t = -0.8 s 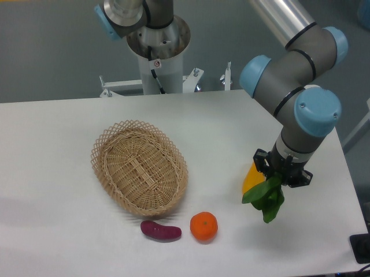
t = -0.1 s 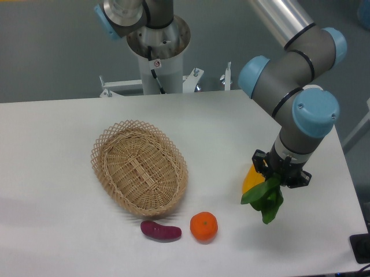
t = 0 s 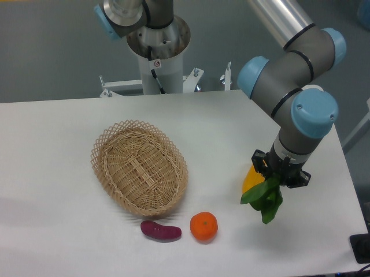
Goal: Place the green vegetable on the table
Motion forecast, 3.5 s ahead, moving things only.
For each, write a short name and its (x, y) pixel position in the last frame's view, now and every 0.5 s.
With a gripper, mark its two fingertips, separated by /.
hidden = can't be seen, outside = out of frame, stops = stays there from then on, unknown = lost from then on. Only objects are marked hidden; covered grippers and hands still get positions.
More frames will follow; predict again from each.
green leafy vegetable: (267, 194) (259, 189) (232, 162) (218, 144) (209, 138) (208, 140) (207, 142) (206, 143)
gripper: (274, 185)/(270, 183) (268, 182)/(264, 180) (241, 155)/(238, 152) (229, 142)/(226, 138) (226, 140)/(214, 125) (229, 142)/(211, 120) (262, 153)/(240, 131) (290, 170)/(262, 148)

